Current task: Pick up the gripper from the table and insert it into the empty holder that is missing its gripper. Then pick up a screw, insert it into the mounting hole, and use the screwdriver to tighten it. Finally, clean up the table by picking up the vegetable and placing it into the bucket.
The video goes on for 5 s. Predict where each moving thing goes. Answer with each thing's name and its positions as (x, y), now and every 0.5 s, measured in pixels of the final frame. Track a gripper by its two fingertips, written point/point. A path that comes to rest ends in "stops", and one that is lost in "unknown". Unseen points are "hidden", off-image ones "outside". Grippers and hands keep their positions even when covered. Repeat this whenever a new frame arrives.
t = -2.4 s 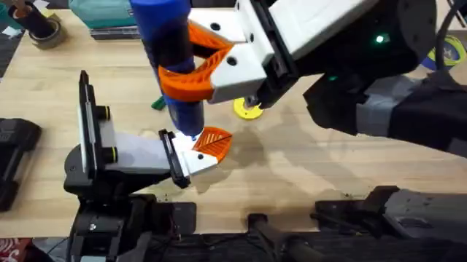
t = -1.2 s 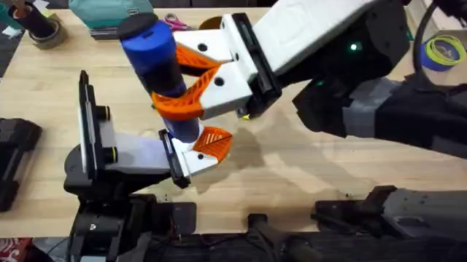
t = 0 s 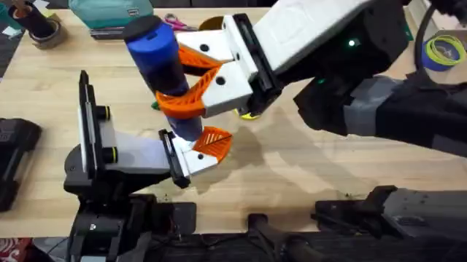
blue electric screwdriver: (164, 77) (165, 79) (165, 80) (163, 73) (158, 77) (158, 81) (161, 80) (171, 37) (207, 22) (280, 23) (304, 50)
right gripper: (156, 92)/(165, 52) (158, 97)/(166, 56) (159, 98)/(166, 58) (152, 85)/(161, 48) (148, 91)/(156, 53) (149, 96)/(156, 56) (153, 95)/(161, 56) outside outside outside (284, 60)/(282, 41)

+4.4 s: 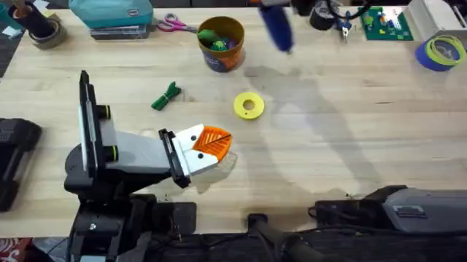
blue electric screwdriver: (274, 17) (304, 47) (302, 60) (301, 69) stops
green toy vegetable bundle: (166, 96) (166, 96) (166, 96) (166, 96) (166, 96) hidden (166, 96) (166, 96) (166, 96) (165, 88) (156, 46)
left gripper: (231, 133)/(231, 136) (231, 133)/(231, 136) (231, 133)/(231, 136) (225, 122)/(238, 150) (208, 100)/(235, 135) (157, 67)/(193, 72) (150, 59)/(164, 68) (158, 70)/(170, 81) (167, 82)/(177, 94) (171, 83)/(179, 95) (158, 41)/(166, 50)
right gripper: outside (284, 56)/(281, 39) (286, 75)/(285, 52) (288, 81)/(287, 52) (292, 21)/(294, 0) outside (333, 65)/(382, 43) (330, 71)/(377, 50) (327, 76)/(372, 58) (325, 81)/(369, 63) (325, 81)/(369, 63)

